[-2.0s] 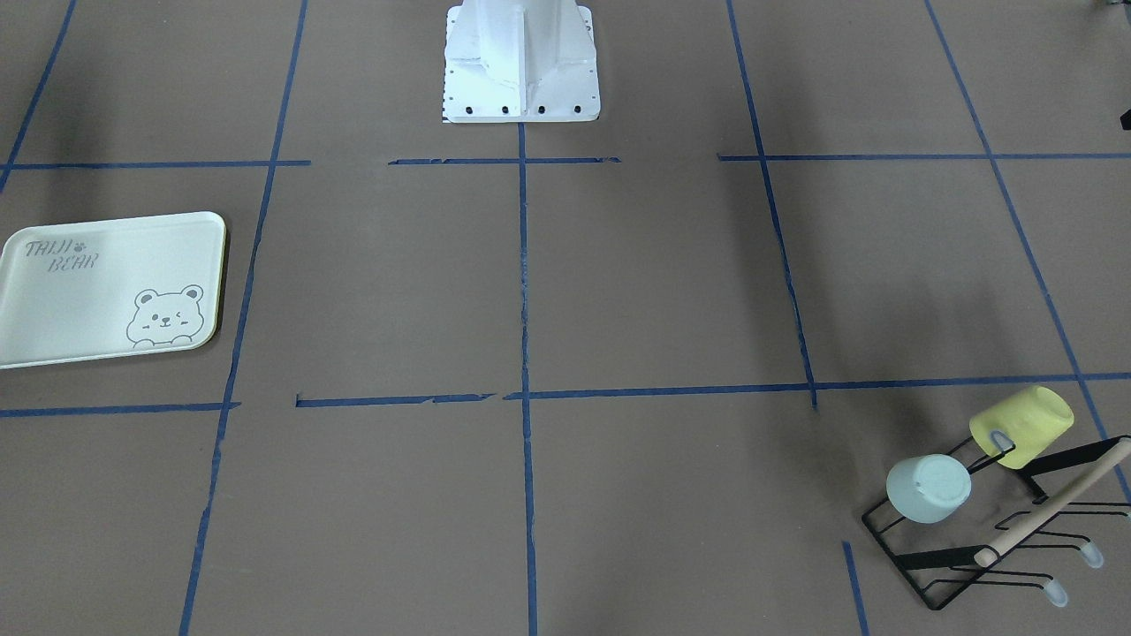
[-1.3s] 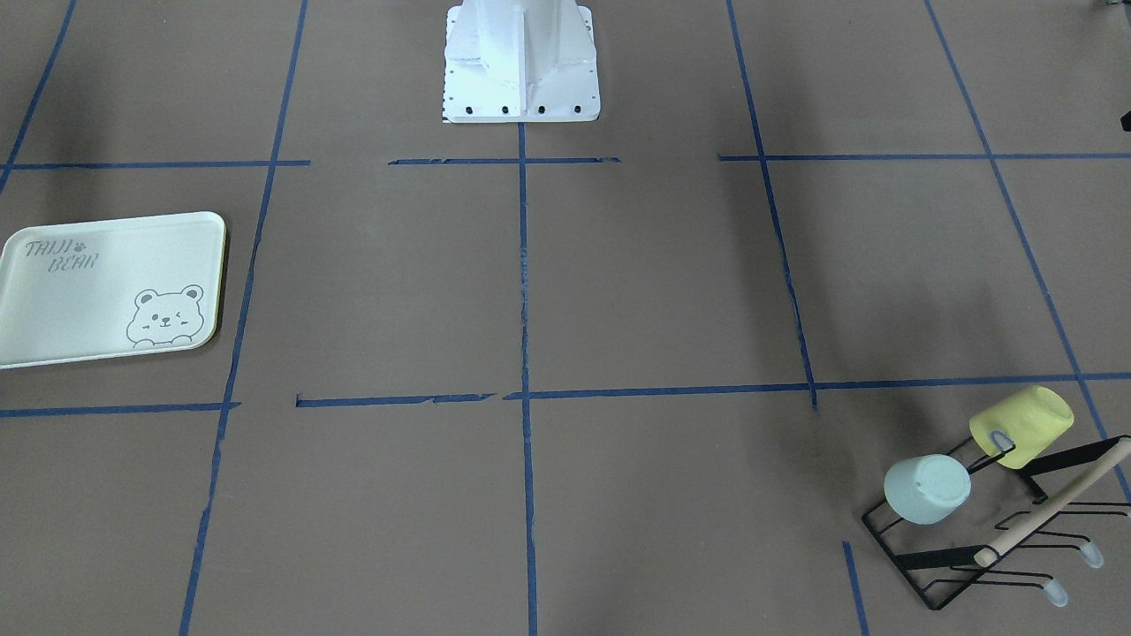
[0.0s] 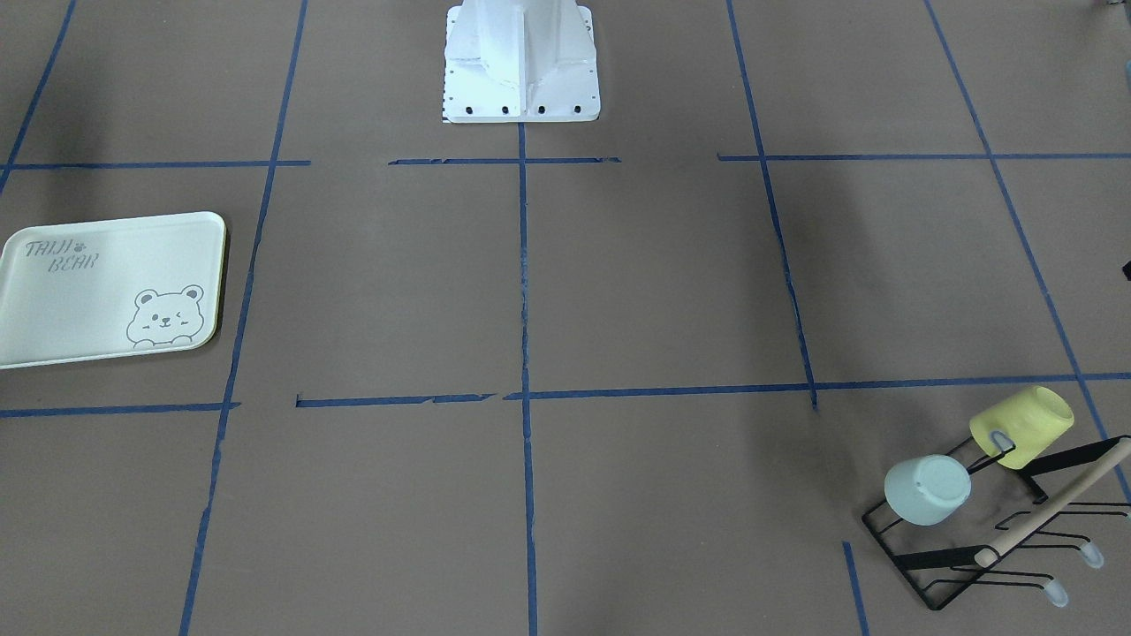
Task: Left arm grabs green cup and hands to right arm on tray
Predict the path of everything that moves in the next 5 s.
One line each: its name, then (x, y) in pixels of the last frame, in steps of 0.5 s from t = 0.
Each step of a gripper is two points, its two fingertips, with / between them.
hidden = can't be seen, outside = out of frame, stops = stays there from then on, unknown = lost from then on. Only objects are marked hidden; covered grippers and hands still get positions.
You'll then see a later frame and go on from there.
pale green cup: (928, 488) (928, 488) (928, 488) (928, 488) (928, 488) (928, 488) (930, 485) (940, 437) (869, 358) (758, 266) (652, 179)
yellow cup: (1021, 426) (1021, 426) (1021, 426) (1021, 426) (1021, 426) (1021, 426) (1018, 427) (1003, 426) stops
robot's left gripper: outside (1129, 371)/(1049, 366) (1042, 422)/(958, 431) (1020, 456)/(935, 472) (1008, 477)/(925, 494) (997, 492)/(922, 507) (985, 497)/(927, 507) (993, 458)/(929, 465) (1006, 363)/(940, 371) (850, 286)/(801, 287) (680, 181)/(639, 172)

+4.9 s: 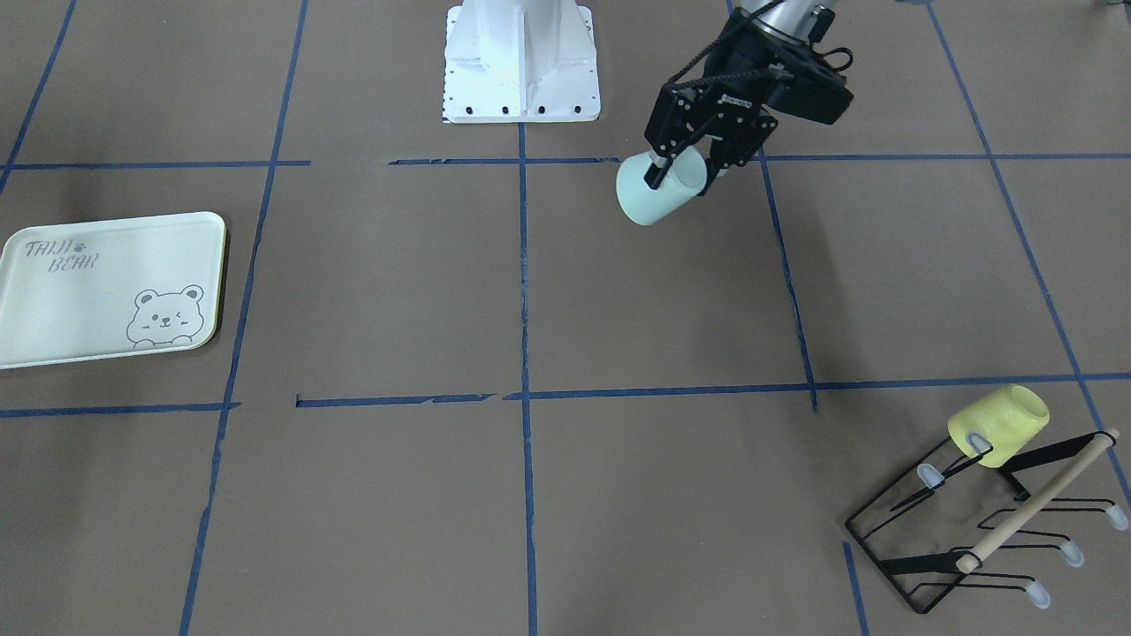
pale green cup: (661, 186) (593, 135) (543, 114) (506, 112) (501, 111) (500, 110) (498, 108) (495, 105) (492, 103) stops
robot's left gripper: (696, 192)/(654, 185) (611, 139)/(577, 124) (566, 137)/(540, 119) (525, 136)/(515, 117) (521, 133)/(515, 115) (519, 136)/(513, 118) (516, 135)/(510, 117) (516, 133)/(510, 115) (511, 128)/(504, 111) (506, 122)/(498, 104) (505, 120)/(498, 102)
robot's right gripper: outside (73, 218)/(11, 235) (190, 200)/(146, 223) (263, 150)/(238, 186) (347, 100)/(341, 151) (420, 50)/(418, 111) (459, 34)/(459, 95) (459, 38)/(461, 100) (461, 40)/(463, 103) (476, 49)/(478, 111) (485, 57)/(485, 113)

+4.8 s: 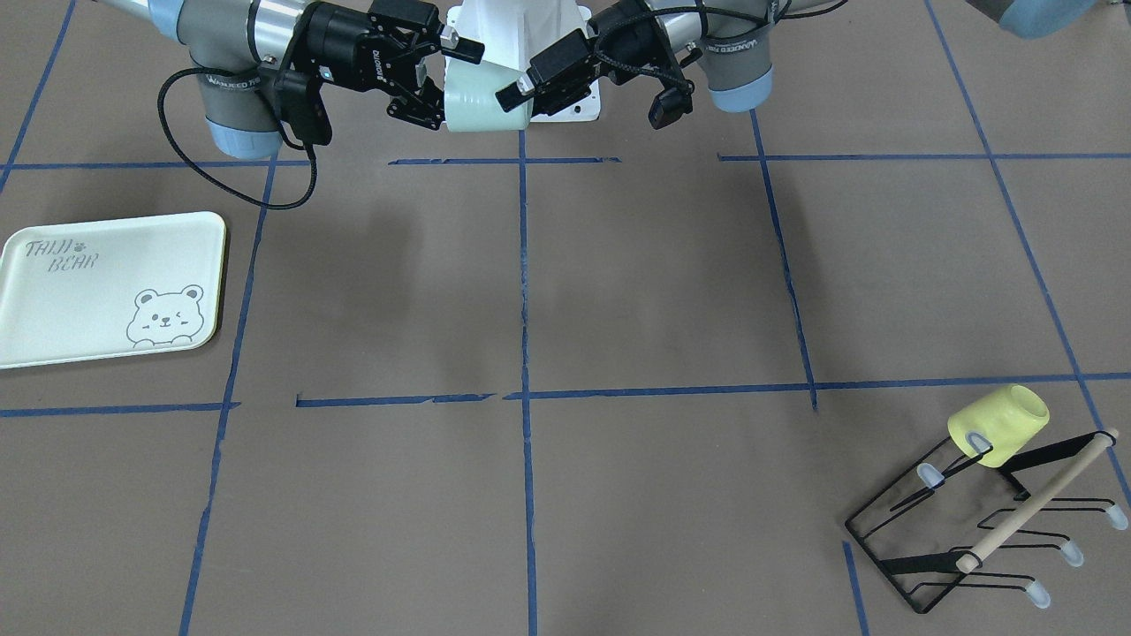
pale green cup: (486, 97) (486, 101) (486, 104) (485, 114) (481, 130) (441, 187) (389, 256) (260, 267) (121, 262) (21, 260) (21, 268)
robot's left gripper: (505, 121)/(498, 103) (505, 119)/(498, 101) (506, 117)/(498, 97) (529, 142)/(520, 113) (571, 209)/(563, 187) (627, 279)/(599, 269) (722, 304)/(671, 306) (835, 239)/(762, 243) (958, 211)/(879, 209) outside/(1067, 171) outside
robot's right gripper: (482, 55)/(483, 114) (491, 66)/(490, 106) (495, 82)/(495, 93) (497, 82)/(497, 85) (495, 99)/(495, 102) (473, 199)/(472, 201) (393, 269)/(391, 269) (290, 262)/(287, 262) (147, 259)/(143, 260) (37, 243)/(33, 244) (24, 249)/(20, 250)

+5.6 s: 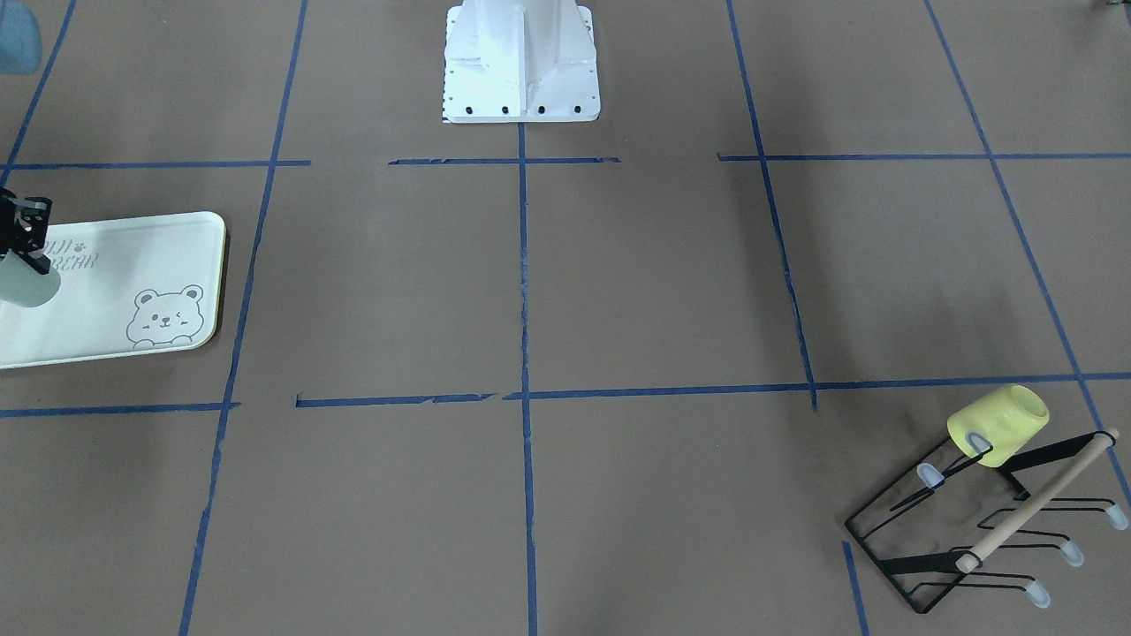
pale green cup: (21, 279) (73, 273) (87, 273) (96, 274) stops
robot's right gripper: (47, 269)/(43, 270) (118, 272)/(115, 273) (138, 266)/(119, 269) (158, 253)/(94, 264) (74, 231)/outside outside outside stops

